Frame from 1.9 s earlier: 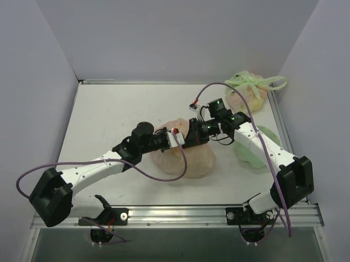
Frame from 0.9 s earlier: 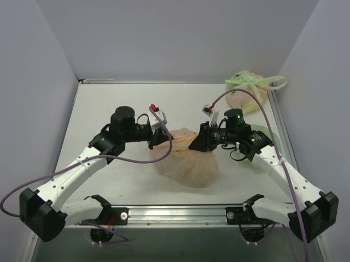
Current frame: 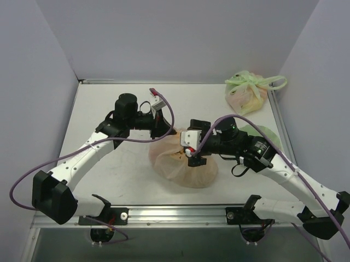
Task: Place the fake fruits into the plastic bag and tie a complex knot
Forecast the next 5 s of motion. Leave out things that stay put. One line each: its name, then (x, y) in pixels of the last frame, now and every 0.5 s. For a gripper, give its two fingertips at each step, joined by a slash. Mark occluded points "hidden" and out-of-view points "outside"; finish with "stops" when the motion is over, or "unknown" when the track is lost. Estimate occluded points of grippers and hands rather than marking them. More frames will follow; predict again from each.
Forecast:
translucent orange plastic bag of fake fruit: (183, 159) (182, 159) (182, 154) (179, 155) (178, 153) (178, 151) (178, 155) (178, 158) (179, 158) (177, 160) (174, 162)
robot's left gripper: (177, 132)/(177, 132) (171, 123)/(171, 123) (172, 129)/(172, 129) (182, 158)/(182, 158) (178, 149)/(178, 149) (176, 149)/(176, 149) (174, 144)/(174, 144) (173, 147)/(173, 147) (175, 153)/(175, 153) (175, 146)/(175, 146) (180, 156)/(180, 156)
robot's right gripper: (186, 154)/(188, 129) (187, 140)/(187, 138) (191, 139)/(191, 138) (185, 139)/(186, 138) (185, 141)/(186, 140) (195, 109)/(200, 105) (183, 140)/(184, 139) (180, 154)/(182, 153) (189, 142)/(193, 139) (178, 155)/(184, 150) (173, 157)/(180, 153)

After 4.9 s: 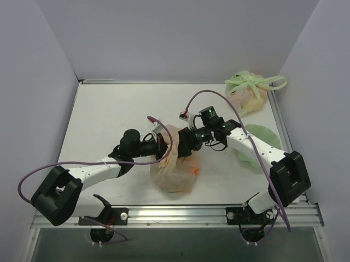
robot's left gripper: (179, 153)/(179, 153) (179, 152)/(179, 152) (180, 151)/(180, 151) (181, 153)/(181, 153) (182, 153)/(182, 153) (182, 150)/(182, 150) (183, 155)/(183, 155) (188, 155)/(188, 155) (188, 151)/(188, 151) (188, 147)/(188, 147) (189, 147)/(189, 147)
robot's right gripper: (175, 156)/(181, 152) (171, 161)/(177, 156) (191, 140)/(195, 138) (178, 152)/(183, 150) (170, 157)/(176, 154) (167, 151)/(172, 149) (189, 147)/(193, 145) (181, 154)/(184, 152) (173, 153)/(179, 152) (176, 151)/(184, 146) (193, 146)/(198, 143)

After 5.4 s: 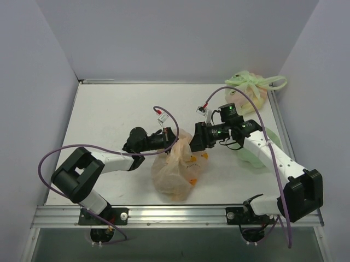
robot's left gripper: (192, 148)/(192, 148) (192, 149)/(193, 149) (192, 151)/(192, 152) (191, 149)/(192, 150) (169, 137)/(169, 141) (164, 149)/(164, 165) (173, 150)/(174, 162) (171, 152)/(171, 154) (167, 149)/(168, 158) (156, 144)/(156, 144) (144, 146)/(144, 146)
robot's right gripper: (187, 151)/(191, 149) (183, 148)/(185, 147) (186, 152)/(189, 150) (191, 154)/(192, 154) (191, 152)/(192, 152) (183, 148)/(183, 147) (180, 150)/(180, 150) (182, 150)/(182, 149) (184, 149)/(184, 148) (188, 147)/(188, 146) (202, 145)/(203, 144)

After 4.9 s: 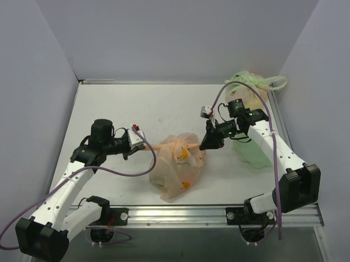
translucent orange plastic bag of fake fruit: (177, 164) (176, 151) (161, 152) (164, 154) (161, 154) (161, 155) (161, 151) (160, 146) (162, 145) (162, 146) (167, 137)
robot's left gripper: (144, 146)/(144, 146) (138, 137)/(138, 137) (119, 145)/(119, 145) (125, 140)/(129, 145) (128, 137)/(135, 149) (127, 139)/(132, 150) (131, 138)/(131, 138) (127, 142)/(127, 142) (137, 137)/(137, 137) stops
robot's right gripper: (200, 148)/(200, 147) (210, 137)/(210, 136) (228, 143)/(229, 143) (204, 137)/(212, 120) (191, 147)/(189, 127) (185, 135)/(184, 130) (190, 128)/(190, 127) (215, 130)/(216, 129) (194, 131)/(200, 112) (187, 128)/(187, 124) (189, 122)/(190, 122)

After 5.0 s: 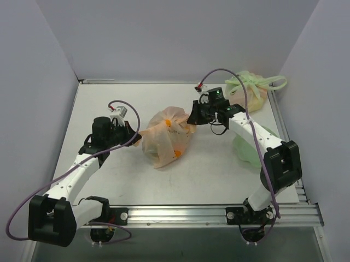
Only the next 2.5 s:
translucent orange plastic bag of fake fruit: (167, 136) (169, 144) (179, 112) (187, 105) stops
robot's left gripper: (139, 136)/(139, 136) (140, 140)/(140, 140) (147, 101)/(147, 101) (154, 101)/(157, 101) (133, 86)/(147, 88) (112, 107)/(129, 111)
robot's right gripper: (189, 122)/(190, 122) (196, 130)/(197, 130) (207, 95)/(208, 95) (210, 106)/(212, 106) (209, 93)/(224, 90) (225, 123)/(243, 116)

